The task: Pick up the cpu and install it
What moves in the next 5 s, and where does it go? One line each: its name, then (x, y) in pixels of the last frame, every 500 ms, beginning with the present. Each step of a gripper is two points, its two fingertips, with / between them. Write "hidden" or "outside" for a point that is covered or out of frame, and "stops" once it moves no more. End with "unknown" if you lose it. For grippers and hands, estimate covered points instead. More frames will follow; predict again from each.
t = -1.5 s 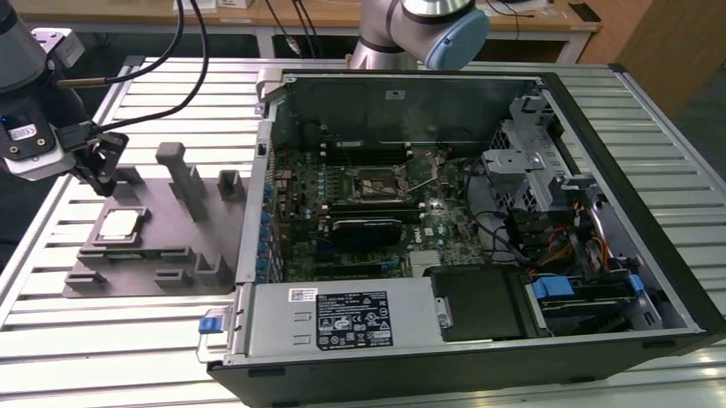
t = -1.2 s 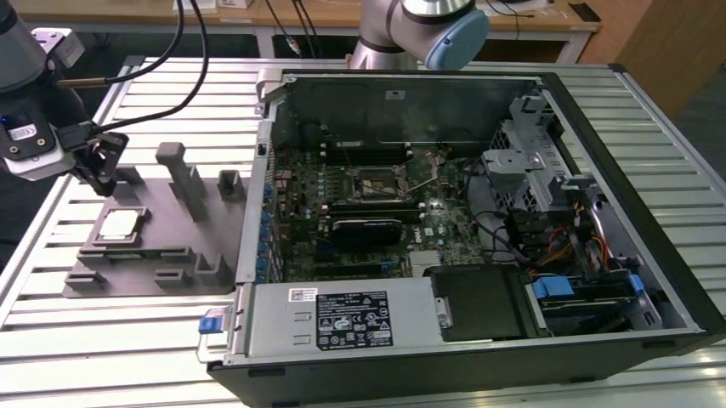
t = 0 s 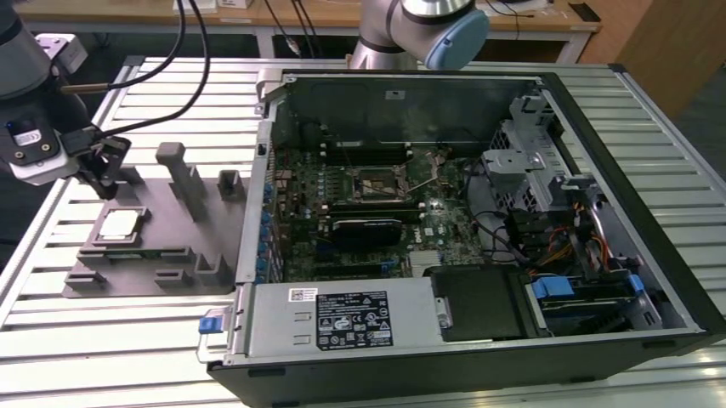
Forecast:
gripper: (115, 197)/(115, 197) (116, 198)/(116, 198) (117, 200)/(117, 200) (118, 201)/(118, 201) (119, 202)/(119, 202) (120, 204)/(120, 204) (120, 206)/(119, 206) (119, 207)/(119, 207) (119, 209)/(119, 209) (119, 212)/(119, 212) (119, 216)/(119, 216)

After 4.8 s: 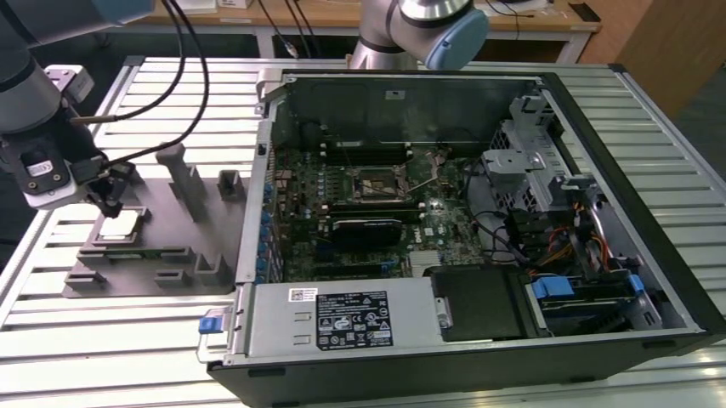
gripper: (119, 214)/(119, 214) (119, 219)/(119, 219) (120, 222)/(119, 222) (120, 225)/(119, 225) (120, 226)/(119, 226) (120, 226)/(119, 226) (122, 226)/(118, 226) (128, 226)/(111, 226) (134, 226)/(104, 225) stops

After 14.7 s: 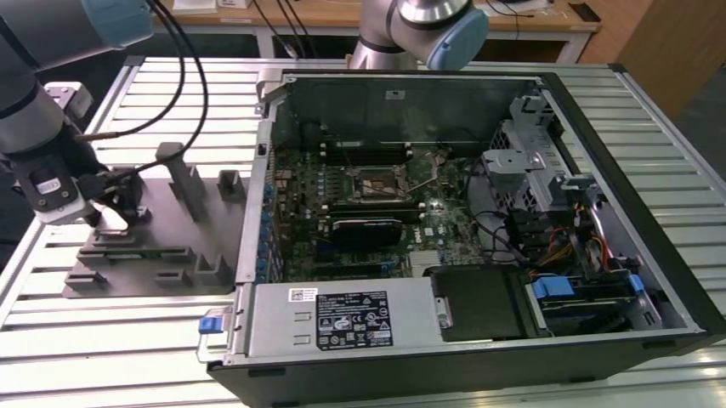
silver square CPU chip: (113, 218) (109, 213) (105, 209) (100, 204) (96, 199) (92, 194) (88, 189) (84, 185) (79, 179) (75, 174) (71, 170)
gripper: (136, 224)/(104, 224) (132, 219)/(101, 220) (129, 215)/(97, 215) (126, 210)/(93, 210) (122, 205)/(89, 206) (119, 201)/(85, 201) (115, 196)/(81, 196) (111, 191)/(76, 191) (108, 186)/(72, 186) (105, 181)/(68, 182) (101, 177)/(64, 177)

